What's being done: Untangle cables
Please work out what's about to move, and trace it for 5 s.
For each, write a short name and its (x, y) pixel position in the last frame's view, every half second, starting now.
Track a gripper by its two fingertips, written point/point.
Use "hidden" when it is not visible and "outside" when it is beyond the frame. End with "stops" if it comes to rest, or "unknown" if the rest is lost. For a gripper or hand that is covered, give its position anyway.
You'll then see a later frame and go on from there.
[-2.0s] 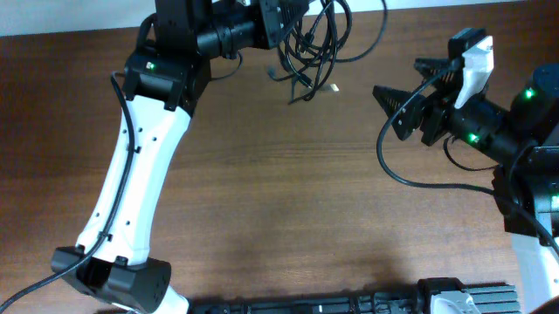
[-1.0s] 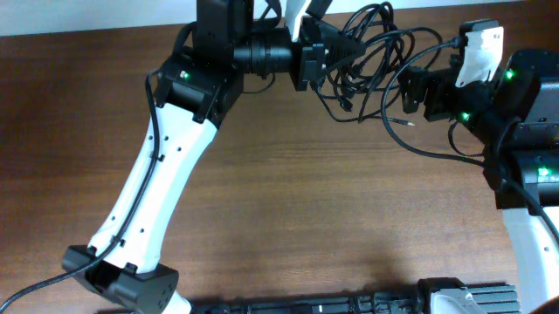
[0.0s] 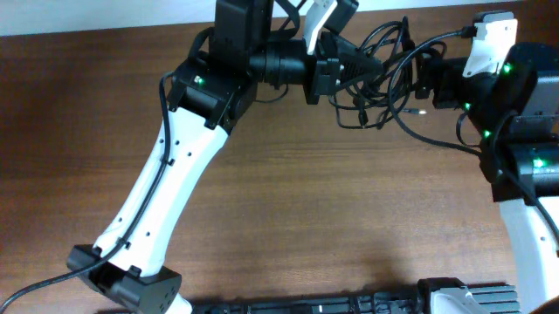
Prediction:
black cable: (377, 78) (328, 52) (304, 54) (324, 67) (336, 81) (357, 107) (380, 131) (367, 104) (380, 78) (397, 80) (329, 63)
black cable: (381, 77) (330, 54) (306, 52) (328, 66) (339, 81) (359, 109) (381, 138) (369, 107) (386, 77) (409, 76) (338, 64)
black cable: (391, 80) (380, 80) (323, 77) (344, 99) (353, 123) (373, 146) (404, 152) (379, 125) (390, 100) (421, 110) (385, 94)
robot's left gripper: (379, 67)/(380, 67) (318, 30)/(318, 30) (303, 22)/(303, 23) (331, 49)/(331, 49) (330, 62)/(330, 63) (360, 87)/(360, 88) (393, 126)/(393, 127) (373, 90)/(373, 91) (388, 33)/(388, 33) (433, 54)/(433, 55) (331, 24)/(331, 25)
robot's right gripper: (420, 54)/(476, 47) (442, 70)/(500, 73) (389, 78)/(437, 62) (362, 91)/(395, 52) (404, 58)/(441, 28) (395, 74)/(428, 35) (461, 14)/(529, 3) (465, 57)/(528, 58) (402, 83)/(443, 72) (410, 82)/(452, 84) (431, 83)/(481, 89)

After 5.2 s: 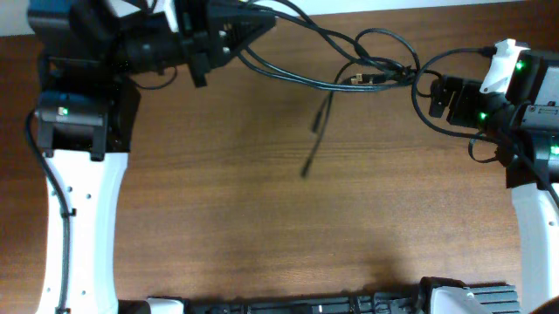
black cable: (301, 57) (258, 48) (214, 52) (177, 54) (165, 66) (195, 126) (223, 179) (223, 179) (222, 176) stops
black cable: (310, 59) (266, 51) (223, 54) (185, 56) (176, 71) (193, 123) (207, 166) stops
black cable: (371, 87) (389, 100) (374, 113) (336, 118) (313, 119) (307, 119) stops
robot's left gripper: (272, 18)/(272, 18) outside outside outside outside (158, 2)/(196, 41) (113, 44)/(167, 57) (107, 56)/(162, 67) stops
robot's right gripper: (435, 85)/(487, 93) (457, 96)/(512, 107) (465, 98)/(521, 110) (462, 108)/(519, 118) (442, 111)/(496, 115) (434, 111)/(486, 114) (376, 122)/(411, 128) (280, 169)/(314, 173) (250, 198)/(281, 206) (265, 172)/(265, 172) (264, 156)/(296, 160)

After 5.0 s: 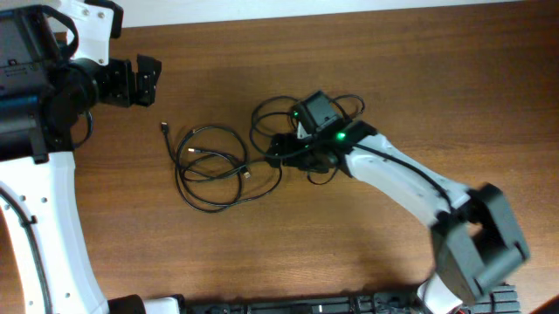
black cable: (223, 173) (215, 172) (245, 111) (358, 58) (490, 116) (538, 172) (540, 184) (540, 186) hidden hidden (540, 186)
black cable: (207, 166) (204, 166) (254, 138) (299, 157) (306, 181) (306, 181) (306, 181) (302, 182) (314, 146) (411, 134) (502, 167)
black cable: (307, 119) (307, 119) (313, 115) (318, 113) stops
robot's right gripper: (264, 156)/(296, 160) (249, 162)/(249, 162) (260, 35)/(261, 35) outside outside outside (395, 108)/(428, 110) (319, 160)/(344, 154) (329, 129)/(329, 129) (512, 45)/(512, 45) outside

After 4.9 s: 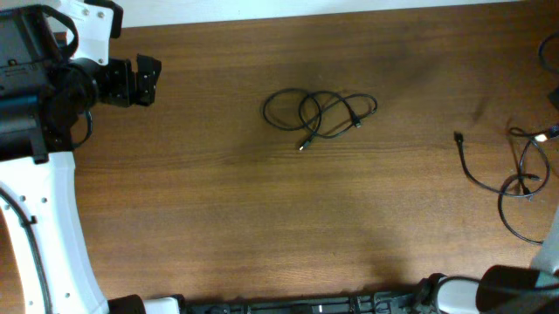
black cable: (508, 164) (492, 172) stops
black cable: (319, 113) (319, 113) (319, 113) (322, 110) (349, 81) (389, 62) (524, 100) (533, 138) stops
robot's right gripper: outside (487, 95)/(516, 112) (368, 103)/(393, 102) (359, 104)/(386, 97) (362, 107)/(362, 107) outside outside (484, 72)/(535, 91) (397, 90)/(442, 91) (385, 44)/(442, 24) (393, 88)/(450, 71)

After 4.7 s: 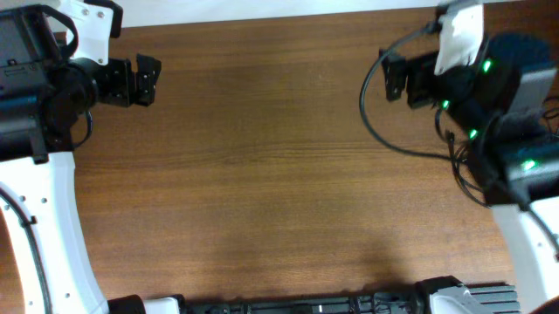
robot's left gripper: (106, 56)/(161, 66) (106, 56)/(161, 66) (106, 56)/(161, 67) (105, 56)/(161, 67) (105, 56)/(161, 67) (89, 47)/(155, 64) (115, 144)/(178, 153) (137, 179)/(188, 179) (145, 186)/(193, 186) stops
robot's right gripper: (381, 51)/(438, 32) (397, 130)/(453, 116) (389, 170)/(436, 160) (392, 172)/(439, 163) stops

